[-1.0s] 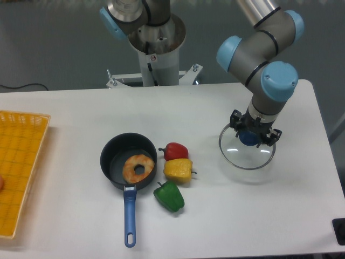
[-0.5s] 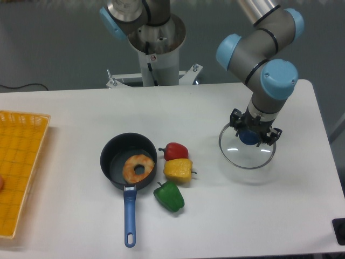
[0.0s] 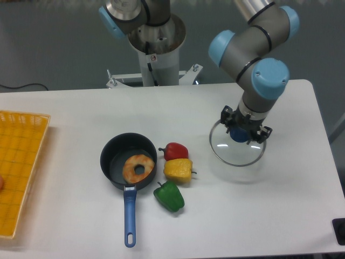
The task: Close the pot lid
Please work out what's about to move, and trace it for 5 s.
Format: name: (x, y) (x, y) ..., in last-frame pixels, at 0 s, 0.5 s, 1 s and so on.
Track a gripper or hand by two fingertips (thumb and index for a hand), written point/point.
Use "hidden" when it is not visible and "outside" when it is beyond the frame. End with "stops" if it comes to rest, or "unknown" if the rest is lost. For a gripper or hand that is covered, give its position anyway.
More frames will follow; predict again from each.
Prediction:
glass lid with blue knob: (237, 142) (220, 141) (204, 146) (184, 149) (167, 151) (152, 153) (142, 153) (137, 155) (132, 157) stops
gripper: (245, 141)/(233, 135) (227, 139)/(215, 132) (210, 143)/(199, 137) (190, 146)/(178, 140) (168, 149)/(156, 143) (155, 152)/(143, 146) (147, 152)/(135, 146) (140, 152)/(128, 147) (137, 156)/(125, 151) (135, 157)/(124, 151) (133, 156)/(121, 151)

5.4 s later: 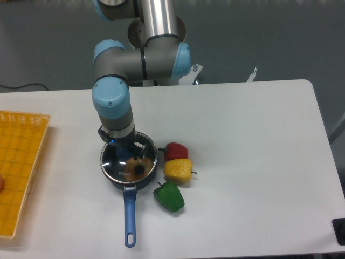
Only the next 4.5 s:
glass lid with blue knob: (129, 158) (129, 158) (129, 158) (128, 158) (128, 158) (128, 158) (129, 158) (142, 156) stops
dark pot with blue handle: (129, 170) (129, 170) (129, 170) (129, 170) (128, 170) (128, 170) (129, 170) (137, 168) stops
glazed donut: (139, 169) (139, 169) (139, 169) (139, 169) (139, 169) (139, 169) (140, 169) (149, 170) stops
human hand: outside outside outside outside outside outside outside outside (123, 236)/(101, 221) (118, 225)/(96, 211)
gripper: (133, 157)/(121, 151) (133, 157)/(121, 152) (134, 157)/(120, 151) (136, 158)/(119, 150) (136, 159)/(116, 150) (136, 159)/(115, 149) (144, 158)/(118, 147) (169, 151)/(142, 139) (165, 147)/(139, 135) (164, 145)/(138, 132)

